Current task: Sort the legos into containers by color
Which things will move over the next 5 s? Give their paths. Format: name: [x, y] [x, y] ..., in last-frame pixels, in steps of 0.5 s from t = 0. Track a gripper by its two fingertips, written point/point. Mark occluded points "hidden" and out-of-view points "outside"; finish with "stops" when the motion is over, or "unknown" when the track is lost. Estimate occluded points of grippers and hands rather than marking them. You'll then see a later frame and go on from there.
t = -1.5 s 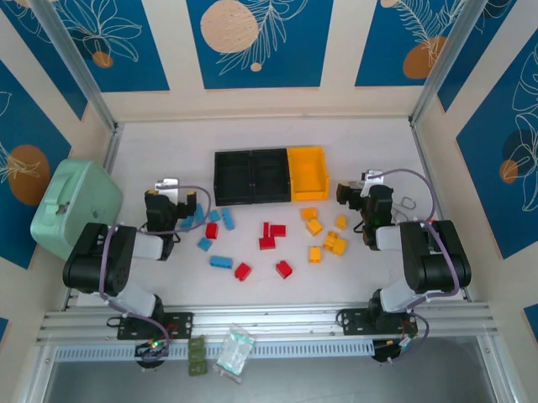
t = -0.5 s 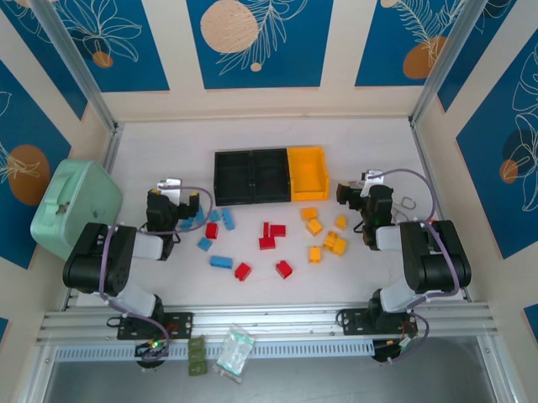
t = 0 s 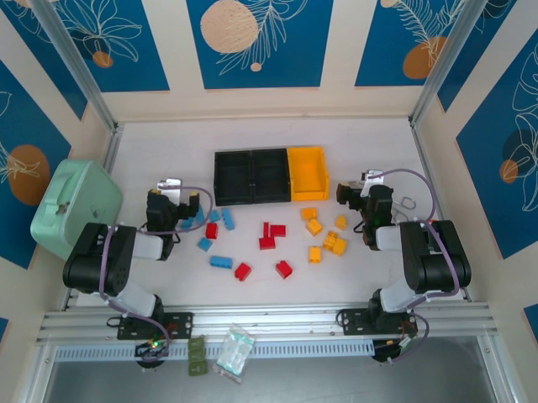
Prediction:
small yellow lego brick: [341, 222] [341, 222] [341, 222] [340, 217] [335, 204] [331, 191] [322, 183] [309, 179] [301, 179] stops
robot's left gripper: [162, 190]/[191, 193] [152, 176]/[182, 174] [187, 191]/[206, 185] [217, 208]/[235, 207] [224, 213]/[242, 213] [219, 215]/[238, 214] [217, 217]/[236, 213] [210, 218]/[230, 214] [209, 218]/[230, 214] [210, 222]/[230, 217] [219, 222]/[237, 218]
robot's right gripper: [346, 185]/[374, 187] [352, 170]/[381, 175] [346, 199]/[364, 214] [334, 224]/[353, 235] [337, 223]/[349, 230] [338, 207]/[346, 211] [308, 174]/[316, 176] [305, 175]/[312, 178] [302, 177]/[314, 181] [303, 169]/[318, 174] [311, 193]/[328, 198]

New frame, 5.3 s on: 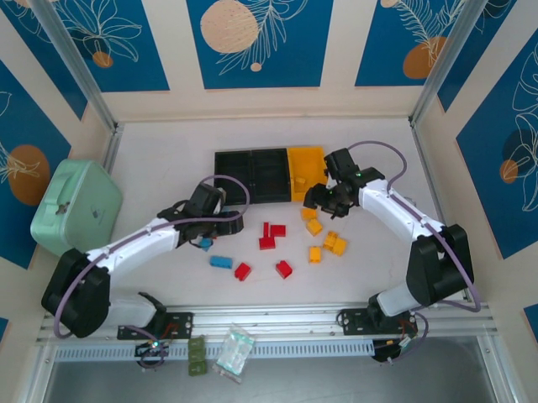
long blue lego brick: [228, 218] hidden hidden hidden hidden hidden [264, 183] stops
robot's left gripper: [221, 226]/[239, 224] [224, 221]/[238, 218] [230, 219]/[236, 219] [241, 208]/[246, 208] [268, 180]/[273, 180] [267, 178]/[278, 179] [264, 182]/[276, 183] [254, 217]/[266, 218] [259, 231]/[271, 232] [259, 230]/[267, 231] [257, 221]/[260, 222]
robot's right gripper: [310, 205]/[327, 210] [309, 211]/[325, 216] [309, 212]/[325, 217] [316, 212]/[331, 218] [318, 218]/[333, 225] [318, 217]/[333, 224] [317, 216]/[332, 222] [306, 218]/[321, 222] [309, 230]/[324, 234] stops

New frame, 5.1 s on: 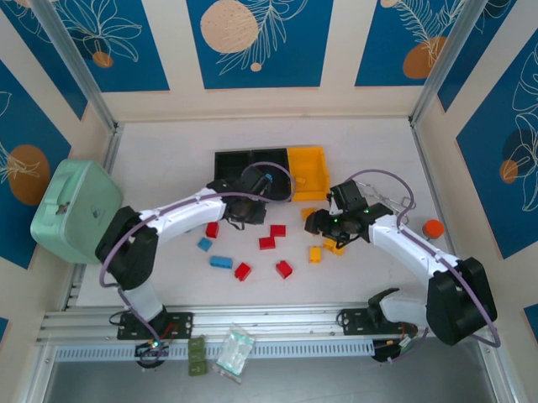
yellow lego brick: [314, 227] [314, 227] [314, 227] [314, 227] [314, 227] [309, 229] [308, 215] [308, 198] [306, 182] [304, 167] [304, 165]
robot's left gripper: [254, 216]/[257, 216] [232, 181]/[236, 181] [234, 181]/[239, 181] [229, 183]/[240, 183] [235, 198]/[247, 198] [236, 216]/[248, 214] [236, 216]/[249, 214] stops
robot's right gripper: [310, 228]/[324, 233] [299, 225]/[314, 229] [299, 225]/[314, 229] [305, 224]/[320, 228] [310, 216]/[328, 220] [301, 224]/[317, 225] [297, 228]/[306, 227] [299, 213]/[307, 213] [305, 166]/[313, 167] [301, 162]/[312, 164] [300, 162]/[314, 164]

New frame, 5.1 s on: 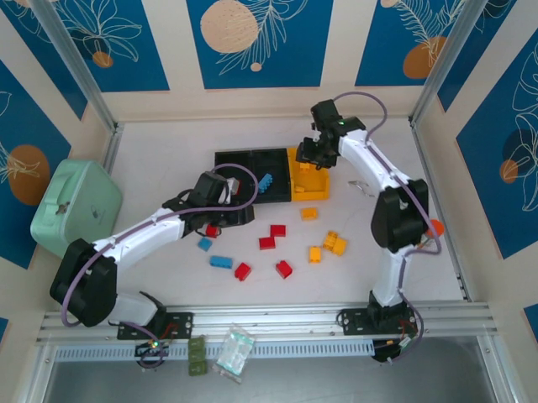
yellow lego brick: [340, 246] [340, 246] [340, 246] [344, 247] [345, 247] [349, 250] [352, 246] [331, 196] [310, 174] [304, 173] [302, 175]
robot's left gripper: [240, 218]/[253, 216] [253, 220]/[265, 220] [262, 226]/[274, 227] [265, 227]/[276, 228] [266, 229]/[278, 230] [270, 227]/[281, 228] [270, 227]/[282, 229] [270, 226]/[281, 227] [262, 223]/[274, 225] stops
robot's right gripper: [303, 161]/[317, 164] [323, 201]/[339, 205] [334, 240]/[350, 246] [340, 243]/[351, 249] [340, 242]/[353, 250] [348, 246]/[360, 254] [350, 247]/[357, 252] [332, 194]/[340, 199] [305, 166]/[313, 169] [300, 172]/[311, 176] [307, 169]/[323, 174]

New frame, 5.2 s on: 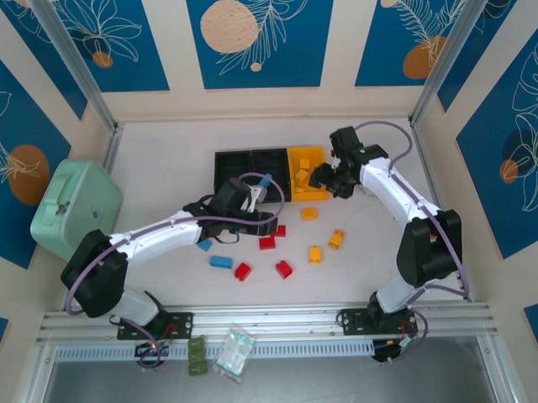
yellow lego brick: [336, 239] [336, 239] [337, 240] [336, 234] [326, 197] [313, 182] [308, 183] [308, 184] [308, 184] [308, 184] hidden
robot's left gripper: [262, 224]/[276, 226] [272, 229]/[285, 232] [273, 230]/[286, 233] [272, 230]/[286, 233] [265, 222]/[279, 224] [255, 223]/[270, 224] [253, 223]/[268, 224] [246, 221]/[262, 222] [248, 228]/[263, 228] [248, 231]/[263, 231] [246, 234]/[261, 233]
robot's right gripper: [316, 186]/[333, 192] [330, 234]/[349, 241] [331, 242]/[344, 247] [333, 239]/[341, 242] [324, 197]/[332, 199] [309, 178]/[317, 180] [303, 178]/[315, 180] [304, 177]/[319, 180] [307, 209]/[325, 212] [301, 217]/[321, 217] [304, 215]/[316, 214]

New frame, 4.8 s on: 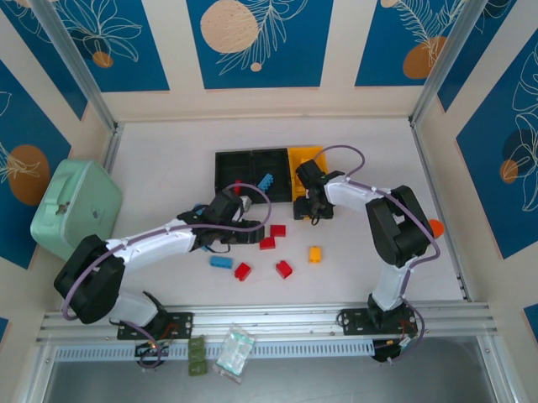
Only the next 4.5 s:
yellow lego brick: [308, 213] [308, 207] [308, 169] [302, 160] [301, 165] stops
yellow lego brick: [314, 254] [314, 254] [314, 254] [314, 254] [314, 254] [314, 254] [314, 254] [314, 248] [314, 218] [314, 187]
robot's left gripper: [246, 234]/[261, 234] [247, 233]/[262, 232] [254, 220]/[268, 219] [258, 214]/[273, 213] [257, 218]/[271, 218] [258, 222]/[273, 221] [258, 232]/[271, 234] [255, 238]/[269, 239] [256, 236]/[269, 237] [259, 230]/[273, 230]
robot's right gripper: [302, 216]/[321, 215] [302, 209]/[315, 208] [304, 168]/[317, 171] [298, 159]/[311, 163] [297, 157]/[312, 163] [310, 182]/[327, 187] [312, 240]/[330, 243] [310, 255]/[322, 256] [313, 227]/[322, 229] [315, 176]/[323, 178]

